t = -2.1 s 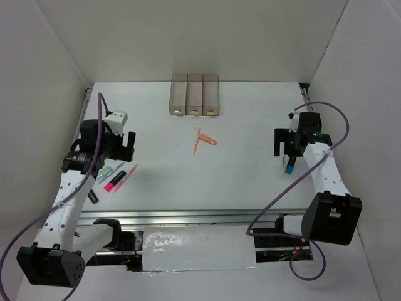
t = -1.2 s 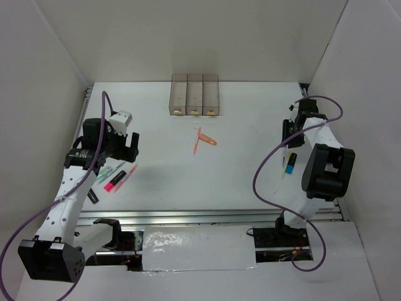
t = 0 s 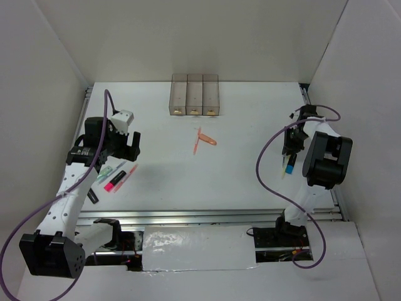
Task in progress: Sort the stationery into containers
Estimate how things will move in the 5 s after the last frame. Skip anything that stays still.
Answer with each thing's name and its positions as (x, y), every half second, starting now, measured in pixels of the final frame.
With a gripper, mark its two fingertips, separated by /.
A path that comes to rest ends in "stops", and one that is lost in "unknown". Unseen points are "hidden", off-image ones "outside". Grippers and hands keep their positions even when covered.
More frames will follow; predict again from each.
clear pen with dark tip: (284, 156) (280, 152) (266, 139) (250, 135) (249, 135) (248, 135) (244, 123) (232, 93) (213, 85) (212, 84) hidden
robot's left gripper: (120, 144)/(139, 151) (120, 145)/(140, 151) (122, 146)/(141, 153) (122, 144)/(141, 150) (121, 142)/(140, 149) (119, 142)/(139, 149) (119, 142)/(139, 149) (119, 140)/(139, 146) stops
robot's right gripper: (283, 154)/(286, 154) (283, 153)/(285, 154) (268, 136)/(269, 136) (248, 132)/(249, 133) (246, 141)/(251, 141) (246, 143)/(249, 143) (244, 142)/(244, 142) (234, 95)/(234, 95) (215, 102)/(215, 102) (212, 100)/(212, 100) (204, 99)/(217, 99)

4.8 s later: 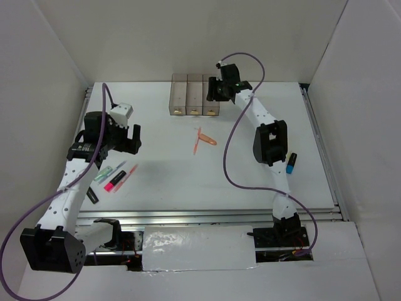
slim pink pen: (125, 178) (125, 178) (125, 178) (125, 178) (125, 178) (130, 179) (133, 178) (147, 160) (176, 106) (211, 80) (215, 78)
robot's left gripper: (121, 137)/(141, 143) (117, 147)/(132, 156) (117, 180)/(124, 187) (115, 184)/(120, 190) (115, 186)/(120, 191) (120, 186)/(122, 188) (123, 184)/(125, 187) (136, 179)/(137, 180) (171, 118)/(172, 118) (208, 95)/(209, 95) (213, 91)/(214, 91)
robot's right gripper: (207, 99)/(215, 99) (209, 99)/(220, 99) (220, 119)/(229, 118) (221, 122)/(229, 122) (222, 123)/(230, 123) (222, 124)/(230, 123) (223, 123)/(230, 123) (230, 123)/(236, 123) (250, 121)/(255, 122) (255, 125)/(260, 126) (258, 127)/(263, 128)

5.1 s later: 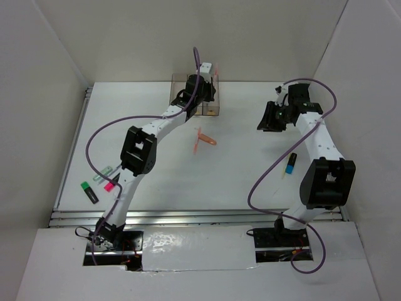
slim pink pen: (216, 78) (210, 85) hidden hidden (217, 98) stops
slim yellow pen: (286, 164) (286, 164) (286, 164) (286, 164) (286, 164) (286, 164) (286, 164) (286, 164) (284, 160) (259, 118) (227, 74)
robot's left gripper: (213, 90)/(214, 90) (208, 96)/(209, 96) (204, 99)/(212, 100) (193, 70)/(203, 71) (163, 104)/(172, 105) (157, 113)/(166, 113) (160, 113)/(168, 113) (158, 113)/(166, 113) (158, 113)/(166, 113) (147, 115)/(165, 117) (133, 124)/(150, 125)
robot's right gripper: (258, 128)/(263, 129) (259, 129)/(263, 130) (258, 128)/(267, 130) (271, 138)/(279, 140) (278, 165)/(284, 166) (282, 170)/(287, 171) (282, 174)/(288, 176) (281, 176)/(286, 177) (282, 176)/(282, 176) (260, 132)/(260, 132) (226, 95)/(226, 95)

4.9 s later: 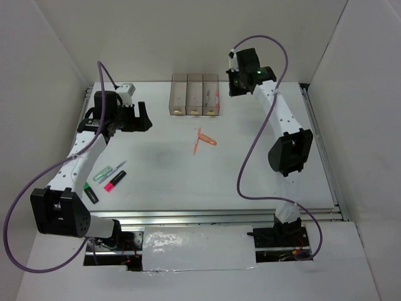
slim yellow pen: (230, 73) (216, 78) (209, 82) (208, 85) (208, 91) (208, 98) stops
robot's left gripper: (134, 123)/(151, 124) (129, 127)/(146, 128) (125, 128)/(143, 128) (126, 129)/(143, 128) (118, 129)/(136, 127) (98, 140)/(114, 141) (106, 160)/(113, 163) (99, 173)/(103, 175) (98, 180)/(104, 183) stops
robot's right gripper: (232, 94)/(232, 94) (217, 95)/(217, 95) (209, 96)/(209, 96) (208, 100)/(208, 100) (205, 100)/(212, 99) (215, 82)/(222, 81) (222, 120)/(227, 119) (224, 124)/(229, 123) (224, 129)/(228, 128) stops

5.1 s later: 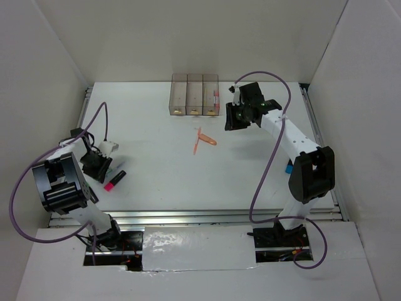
slim light blue pen: (112, 172) (114, 171) (120, 167) (138, 144) (188, 90) (209, 82) (212, 80) (213, 84) (213, 92) (214, 98) (214, 98)
robot's left gripper: (97, 179)/(103, 182) (98, 180)/(102, 182) (110, 177)/(112, 178) (125, 158)/(126, 158) (180, 107)/(181, 107) (209, 98)/(211, 98) (211, 97)/(213, 98) (210, 98)/(212, 98) (206, 96)/(216, 98) (168, 70)/(183, 69) (114, 107)/(129, 102)
robot's right gripper: (226, 129)/(230, 128) (226, 129)/(230, 128) (226, 129)/(230, 128) (227, 130)/(231, 129) (241, 127)/(244, 127) (247, 129)/(250, 130) (247, 129)/(251, 129) (247, 129)/(252, 130) (245, 130)/(251, 130) (219, 137)/(226, 137) (195, 150)/(200, 150)

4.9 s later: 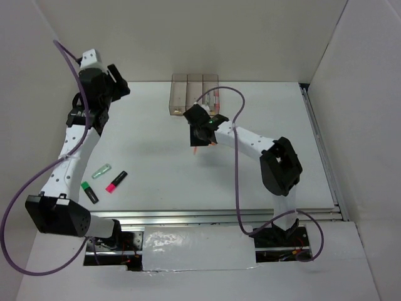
slim orange pen: (197, 141) hidden hidden hidden hidden hidden (207, 97) (207, 88) (207, 87) (211, 98) (211, 98)
robot's left gripper: (110, 88)/(126, 81) (112, 115)/(127, 109) (110, 115)/(125, 109) (109, 116)/(124, 109) (109, 117)/(123, 110) (108, 119)/(122, 112) (115, 120)/(131, 115) (116, 128)/(132, 123) (115, 128)/(132, 123) (111, 128)/(129, 123) (107, 130)/(127, 127)
robot's right gripper: (194, 144)/(198, 144) (193, 151)/(200, 151) (190, 153)/(197, 153) (190, 151)/(194, 151) (194, 152)/(194, 152) (199, 148)/(199, 148) (213, 105)/(214, 105) (209, 103)/(209, 103) (213, 101)/(215, 101) (221, 103)/(230, 104) (279, 141)/(292, 145)

